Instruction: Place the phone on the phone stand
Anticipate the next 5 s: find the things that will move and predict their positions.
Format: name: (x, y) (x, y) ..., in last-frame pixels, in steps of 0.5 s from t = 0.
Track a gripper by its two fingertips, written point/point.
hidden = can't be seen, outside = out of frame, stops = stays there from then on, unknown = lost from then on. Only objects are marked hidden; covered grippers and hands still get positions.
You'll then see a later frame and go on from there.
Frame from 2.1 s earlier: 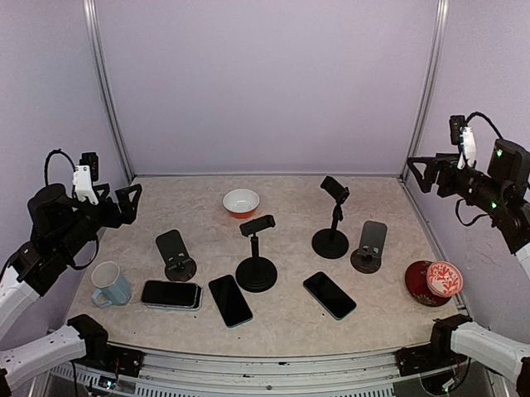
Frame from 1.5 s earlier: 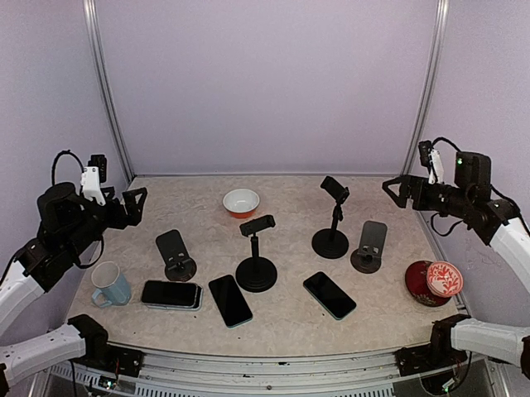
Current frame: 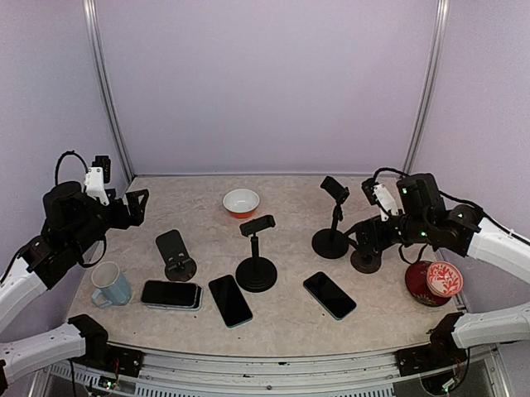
black phone with teal edge: (330, 295) (330, 295) (330, 295) (330, 295) (330, 295) (328, 296) (325, 293) (321, 283) (318, 267) (320, 247) (320, 231)
robot's left gripper: (115, 191)/(147, 192) (114, 191)/(146, 192) (114, 191)/(146, 192) (113, 191)/(145, 191) (113, 191)/(145, 191) (112, 191)/(144, 191) (112, 191)/(144, 191) (117, 190)/(148, 191) (155, 201)/(186, 208) (223, 239)/(262, 264) (251, 245)/(291, 269)
robot's right gripper: (344, 237)/(371, 225) (329, 264)/(356, 246) (319, 291)/(344, 270) (317, 303)/(342, 282) (314, 307)/(339, 287) (315, 302)/(333, 288) (314, 300)/(332, 286) (307, 288)/(325, 272) (311, 275)/(329, 258) (313, 257)/(333, 237) (313, 231)/(334, 216)

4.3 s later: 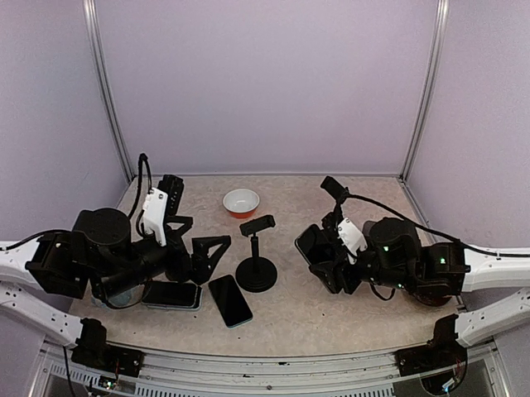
black phone with teal edge: (318, 257) (321, 236) (316, 228) (308, 223) (301, 218) (288, 226) (275, 233) (262, 241) (268, 270) (276, 285) (281, 292)
robot's left gripper: (192, 221)/(229, 239) (235, 238)/(275, 263) (265, 254)/(305, 280) (270, 240)/(311, 262) (266, 236)/(306, 254) (283, 242)/(300, 249) (288, 246)/(292, 248) (261, 260)/(264, 262) (262, 289)/(263, 292) (269, 305)/(270, 309) (274, 311)/(275, 315)
robot's right gripper: (312, 267)/(330, 248) (313, 244)/(334, 225) (310, 216)/(330, 204) (299, 220)/(319, 207) (290, 229)/(311, 215) (283, 232)/(305, 218) (281, 235)/(310, 215) (303, 244)/(326, 211) (284, 279)/(297, 233) (283, 289)/(287, 240) (269, 303)/(270, 261)

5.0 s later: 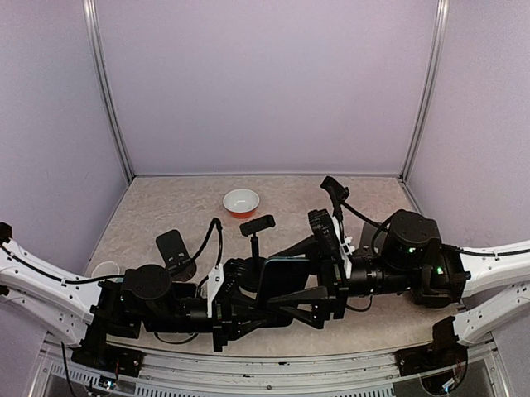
black phone with teal edge: (282, 292) (284, 294) (284, 299) (285, 297) (296, 283) (304, 276) (311, 279) (315, 277) stops
robot's left gripper: (274, 311)/(275, 315) (275, 312)/(276, 316) (277, 317)/(277, 321) (271, 298)/(275, 316) (229, 252)/(247, 288) (207, 222)/(228, 232) (226, 233)/(243, 238) (237, 231)/(248, 232) (240, 230)/(249, 231) stops
robot's right gripper: (269, 303)/(270, 261) (269, 294)/(268, 268) (266, 284)/(266, 281) (266, 280)/(266, 277) (286, 257)/(287, 255) (292, 252)/(293, 250) (298, 254)/(299, 253) (304, 252)/(305, 251) stops

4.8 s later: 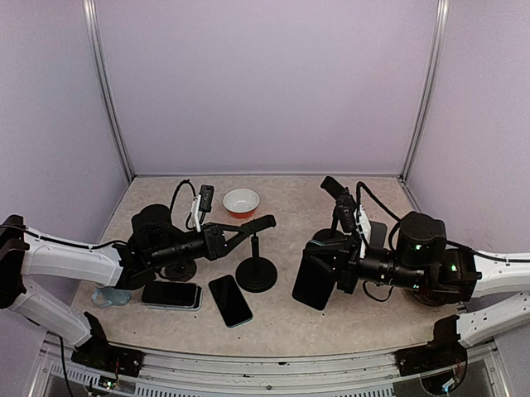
black phone with teal edge: (317, 275) (317, 276) (315, 280) (314, 281) (312, 283) (312, 283) (312, 283) (315, 283) (303, 287) (288, 281) (287, 282)
black clamp phone stand with round base: (256, 257) (257, 257) (261, 263) (261, 263) (262, 263) (262, 263) (262, 263) (267, 275) (275, 290) (281, 301) (281, 303)
robot's left gripper: (244, 230)/(248, 231) (245, 231)/(248, 231) (249, 236)/(252, 237) (251, 237)/(253, 239) (251, 237)/(253, 239) (251, 237)/(254, 239) (251, 237)/(254, 239) (254, 243)/(257, 246) (267, 259)/(269, 263) (274, 277)/(274, 281) (275, 278)/(275, 283)
robot's right gripper: (306, 250)/(307, 249) (305, 252)/(306, 250) (302, 255)/(304, 254) (300, 258)/(301, 257) (299, 260)/(300, 258) (299, 260)/(300, 258) (299, 260)/(300, 259) (298, 265)/(299, 263) (290, 265)/(290, 263) (271, 260)/(271, 258) (269, 263)/(268, 261)

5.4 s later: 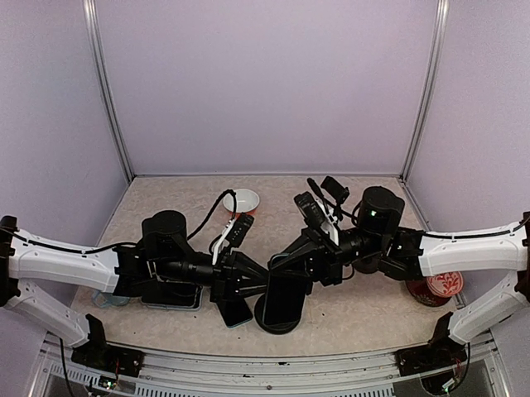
black phone with teal edge: (287, 289) (290, 284) (291, 279) (289, 278) stops
black clamp phone stand with round base: (281, 304) (280, 303) (275, 299) (270, 298) stops
robot's left gripper: (274, 279)/(274, 285) (274, 277)/(275, 283) (267, 272)/(268, 277) (267, 271)/(268, 277) (269, 271)/(270, 276) (270, 271)/(271, 276) (270, 270)/(271, 276) (270, 266)/(272, 275) stops
robot's right gripper: (272, 269)/(271, 267) (277, 266)/(276, 264) (284, 258)/(284, 257) (283, 257)/(283, 255) stops

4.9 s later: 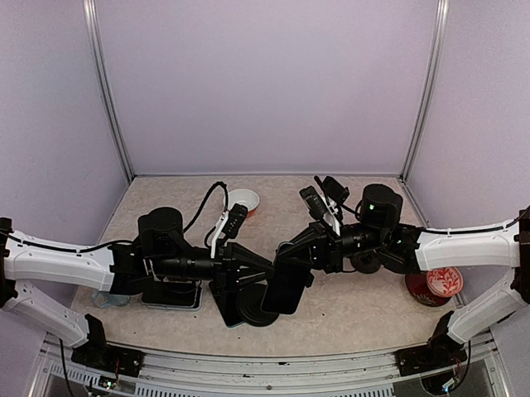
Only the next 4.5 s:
black phone with teal edge: (287, 278) (286, 277) (285, 276) (286, 276) (282, 277) (283, 271) (283, 265) (283, 262) stops
black clamp phone stand with round base: (269, 296) (269, 296) (269, 295) (270, 293) (269, 293) (275, 288) (282, 283) stops
robot's left gripper: (271, 266)/(272, 272) (270, 265)/(271, 270) (268, 263)/(270, 270) (266, 252)/(270, 272) (264, 246)/(270, 269) (246, 237)/(254, 260) (239, 238)/(249, 259) (238, 240)/(248, 260) (239, 241)/(249, 261) (242, 243)/(253, 262)
robot's right gripper: (279, 256)/(279, 255) (279, 255)/(279, 254) (280, 254)/(279, 253) (279, 253)/(279, 252) (272, 257)/(271, 256) (256, 255)/(256, 253) (270, 240)/(271, 239) (270, 236)/(274, 231) (270, 232)/(281, 220) (274, 227)/(287, 215)

